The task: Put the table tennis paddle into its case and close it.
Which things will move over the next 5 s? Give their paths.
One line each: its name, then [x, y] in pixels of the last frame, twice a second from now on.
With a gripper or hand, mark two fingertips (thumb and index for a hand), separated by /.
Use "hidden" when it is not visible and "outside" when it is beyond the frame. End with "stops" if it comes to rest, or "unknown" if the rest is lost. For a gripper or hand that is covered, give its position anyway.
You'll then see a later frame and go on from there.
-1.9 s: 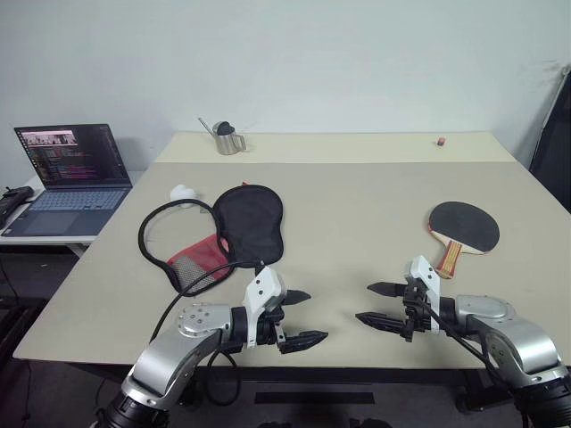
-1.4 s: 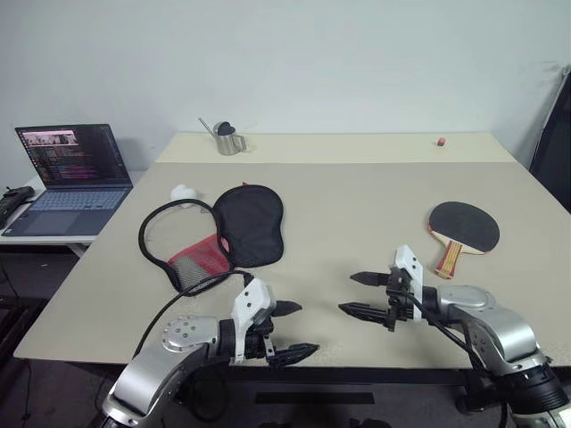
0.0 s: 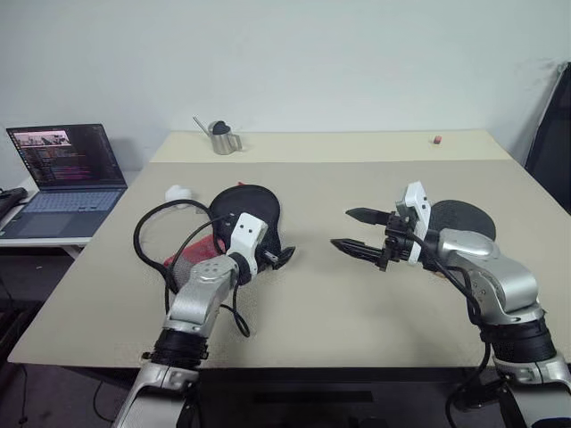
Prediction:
red and black paddle case: [211, 235] [211, 235] [215, 233] [233, 227] [295, 225] [314, 224] [315, 224] [315, 224] [315, 224] [314, 225] [320, 226]
white plush zipper charm: [179, 196] [180, 196] [183, 195] [201, 186] [259, 189] [276, 190] [276, 191] [275, 191] [274, 193] [274, 194] [278, 196]
left gripper: [270, 238]/[295, 247] [277, 241]/[299, 249] [277, 242]/[286, 246] [285, 247]/[291, 251] [337, 254]/[343, 259] [334, 248]/[343, 257] [302, 239]/[315, 252] [269, 227]/[282, 245] [271, 225]/[284, 243] [273, 223]/[285, 240] [278, 224]/[290, 242]
right gripper: [345, 212]/[330, 241] [349, 214]/[332, 242] [356, 206]/[339, 232] [363, 204]/[346, 230] [385, 211]/[366, 236] [388, 215]/[368, 237] [385, 219]/[362, 235] [380, 226]/[354, 235] [373, 236]/[355, 244] [365, 246]/[355, 253] [368, 249]/[363, 255]

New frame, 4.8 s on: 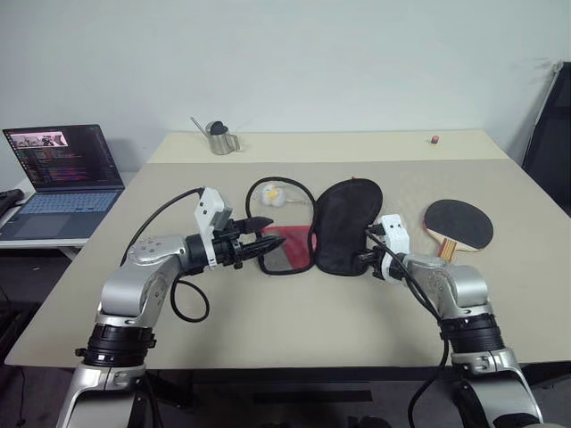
red and black paddle case: [314, 226] [331, 223] [344, 221] [345, 222] [345, 223] [345, 224] [343, 224] [341, 224] [335, 223] [329, 222] [327, 222]
table tennis paddle: [456, 231] [456, 231] [456, 231] [456, 231] [456, 231] [455, 231] [451, 229] [444, 223] [440, 207] [383, 198] [364, 203]
white plush zipper charm: [274, 195] [286, 196] [298, 196] [298, 196] [298, 196] [298, 196] [298, 197] [299, 198] [293, 196] [287, 196] [285, 196]
left gripper: [274, 221]/[286, 239] [288, 227]/[300, 245] [302, 231]/[312, 250] [302, 228]/[312, 249] [302, 226]/[312, 247] [303, 225]/[313, 247] [302, 225]/[312, 247] [302, 225]/[311, 247] [300, 226]/[310, 248] [296, 229]/[305, 250] [294, 229]/[303, 250]
right gripper: [360, 251]/[355, 258] [382, 244]/[376, 249] [404, 233]/[396, 242] [428, 236]/[409, 245] [451, 239]/[422, 249] [457, 241]/[433, 249] [451, 241]/[441, 245] [451, 234]/[442, 239] [444, 218]/[435, 223] [391, 209]/[383, 214] [371, 215]/[363, 220]

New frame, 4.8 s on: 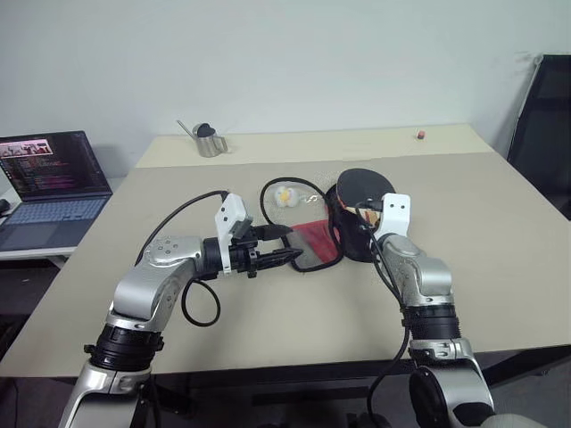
red and black paddle case: [327, 222] [327, 222] [327, 222] [328, 222] [331, 222] [334, 222] [336, 221] [368, 207] [371, 217] [367, 216] [362, 215]
table tennis paddle: [367, 201] [360, 208] [360, 211] [360, 212] [364, 212] [368, 212] [369, 212] [371, 212] [371, 212] [367, 211] [362, 211]
left gripper: [294, 229]/[303, 251] [294, 228]/[303, 250] [292, 228]/[302, 249] [281, 226]/[293, 245] [248, 224]/[264, 235] [257, 230]/[271, 242] [281, 230]/[295, 241] [347, 173]/[360, 189] [368, 189]/[383, 205] [339, 190]/[353, 206] [309, 191]/[323, 207]
right gripper: [374, 211]/[366, 217] [368, 219]/[359, 224] [371, 210]/[348, 221] [365, 193]/[340, 213] [366, 199]/[344, 222] [393, 204]/[375, 231] [410, 209]/[392, 235] [441, 200]/[418, 223] [444, 198]/[418, 219] [417, 208]/[398, 223] [389, 217]/[378, 226]

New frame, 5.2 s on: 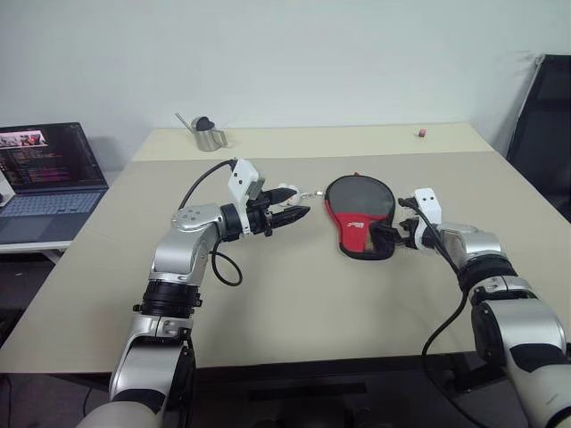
red and black paddle case: [360, 215] [352, 215] [343, 217] [324, 245] [312, 273] [315, 288] [316, 292] [317, 294] stops
table tennis paddle: [360, 210] [352, 210] [343, 213] [324, 240] [312, 267] [315, 281] [316, 285] [317, 287] stops
white plush zipper charm: [288, 194] [281, 196] [278, 196] [283, 202] [287, 211] [287, 220] [287, 223] stops
left gripper: [297, 191]/[310, 208] [296, 193]/[309, 210] [272, 221]/[284, 238] [272, 258]/[280, 279] [278, 284]/[282, 309] [280, 289]/[284, 315] [279, 287]/[284, 312] [267, 265]/[276, 285] [256, 243]/[269, 259] [263, 220]/[282, 235] [277, 212]/[298, 227]
right gripper: [378, 221]/[369, 227] [365, 223]/[360, 230] [354, 229]/[350, 234] [335, 257]/[332, 262] [325, 286]/[321, 291] [331, 303]/[328, 308] [337, 302]/[331, 313] [331, 277]/[319, 295] [326, 251]/[307, 277] [320, 259]/[299, 282] [319, 261]/[297, 282]

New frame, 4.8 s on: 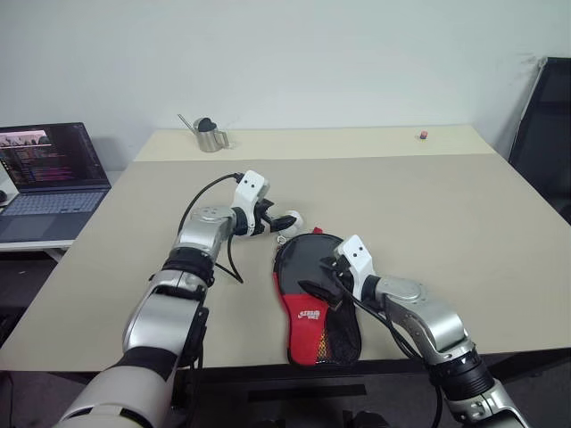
white plush zipper charm: [290, 224] [290, 223] [288, 222] [293, 220] [302, 217] hidden hidden hidden hidden [354, 232] [358, 232]
left gripper: [274, 203]/[296, 218] [282, 218]/[298, 230] [285, 221]/[294, 227] [292, 221]/[297, 225] [310, 218]/[314, 221] [332, 219]/[336, 223] [354, 225]/[358, 228] [351, 228]/[359, 238] [339, 212]/[354, 235] [303, 201]/[319, 231] [299, 244]/[313, 276]
right gripper: [319, 260]/[298, 283] [322, 259]/[299, 279] [326, 261]/[303, 281] [324, 269]/[302, 289] [322, 279]/[299, 297] [321, 290]/[298, 307] [318, 296]/[296, 312] [314, 297]/[291, 313] [310, 294]/[288, 313] [315, 280]/[292, 304] [344, 243]/[321, 266]
human hand: outside outside outside outside outside outside [6, 183]/[53, 184] [0, 202]/[40, 205] outside outside outside

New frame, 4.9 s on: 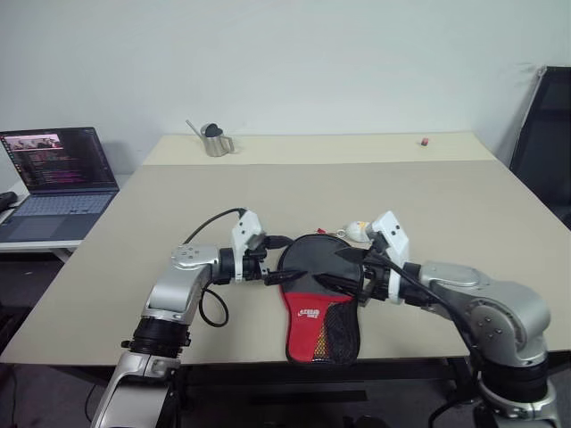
red and black paddle case: [320, 296] [320, 296] [320, 296] [318, 296] [318, 297] [320, 298] [325, 299] [330, 301] [336, 303] [341, 306] [347, 309]
table tennis paddle: [320, 289] [320, 289] [320, 289] [318, 289] [318, 290] [320, 290] [325, 291] [330, 294] [336, 296] [341, 299] [347, 301]
white plush zipper charm: [359, 232] [356, 232] [356, 231] [356, 231] [358, 232] [365, 239] [377, 247] [396, 266] [417, 296] [428, 346] [433, 383]
left gripper: [294, 241]/[308, 272] [315, 253]/[326, 286] [319, 257]/[331, 290] [317, 257]/[328, 291] [318, 257]/[328, 291] [321, 258]/[331, 292] [326, 259]/[335, 293] [332, 262]/[341, 296] [338, 264]/[346, 299] [345, 266]/[352, 302] [352, 267]/[359, 305]
right gripper: [335, 252]/[312, 276] [370, 217]/[346, 236] [359, 212]/[337, 231] [350, 221]/[338, 233] [349, 227]/[343, 234] [357, 232]/[352, 238] [371, 239]/[366, 244] [389, 255]/[383, 263] [409, 284]/[403, 295] [419, 330]/[414, 344] [422, 365]/[416, 381]

